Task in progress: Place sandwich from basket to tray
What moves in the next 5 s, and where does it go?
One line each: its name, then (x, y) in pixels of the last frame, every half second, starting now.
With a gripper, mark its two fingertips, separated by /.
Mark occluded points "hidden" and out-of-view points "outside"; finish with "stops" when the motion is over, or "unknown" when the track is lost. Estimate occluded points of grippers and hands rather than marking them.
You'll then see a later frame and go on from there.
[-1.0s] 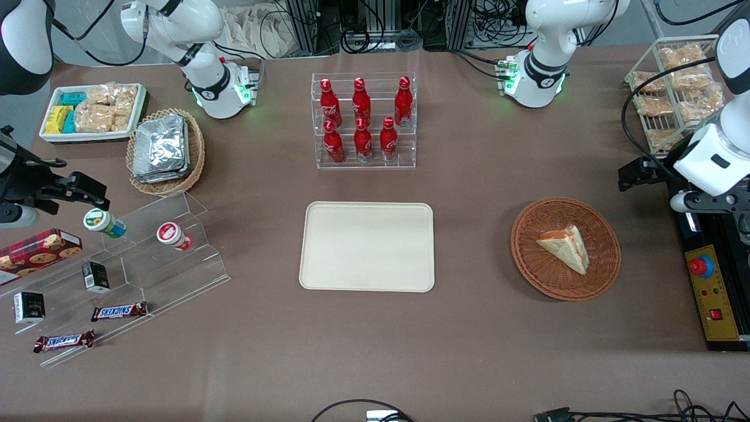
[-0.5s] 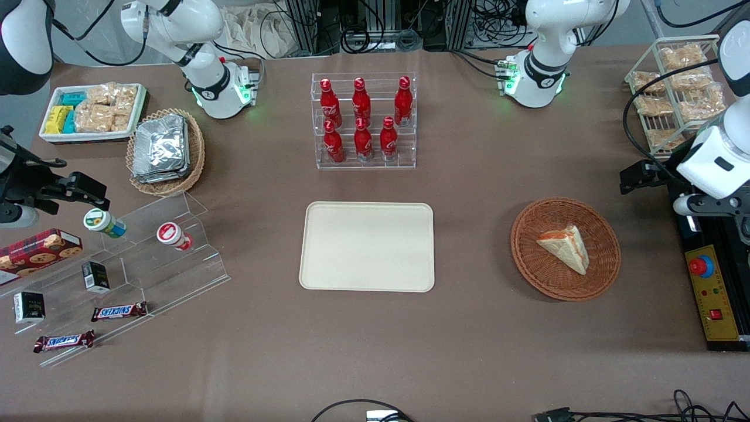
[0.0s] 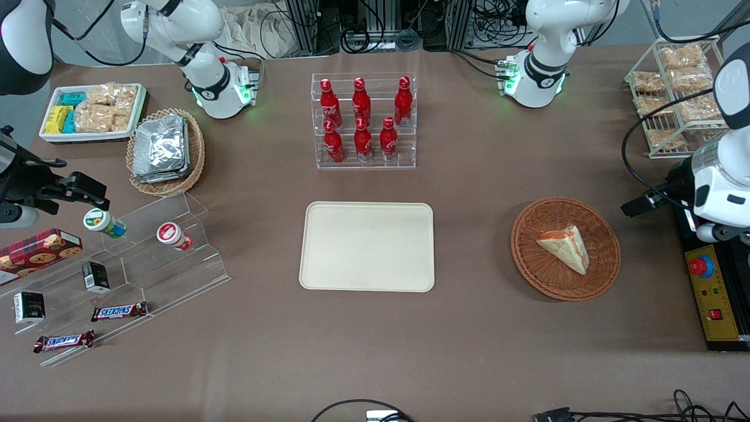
triangular sandwich: (566, 247) (566, 247) (566, 247) (566, 247) (566, 248) (571, 253) (586, 250) (589, 249) (528, 250) (442, 251) (430, 250)
gripper: (626, 210)/(663, 191) (604, 240)/(625, 214) (572, 250)/(588, 223) (563, 251)/(578, 225) (559, 249)/(571, 228) (566, 249)/(571, 240) (582, 245)/(586, 239) (600, 240)/(606, 235) (524, 228)/(532, 226) (437, 234)/(444, 233) (413, 235)/(420, 235)

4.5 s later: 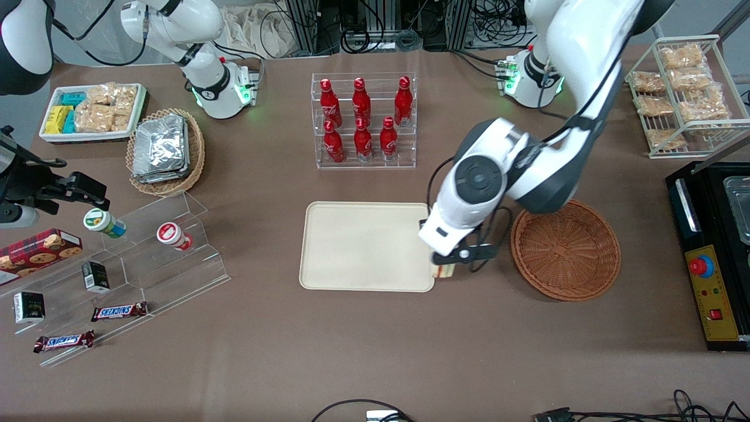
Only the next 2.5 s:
triangular sandwich: (443, 251) (430, 250) (418, 249) stops
gripper: (441, 234)/(449, 233) (413, 236)/(420, 235) (410, 235)/(423, 234) (404, 242)/(436, 239) (441, 241)/(479, 232) (495, 233)/(534, 219)

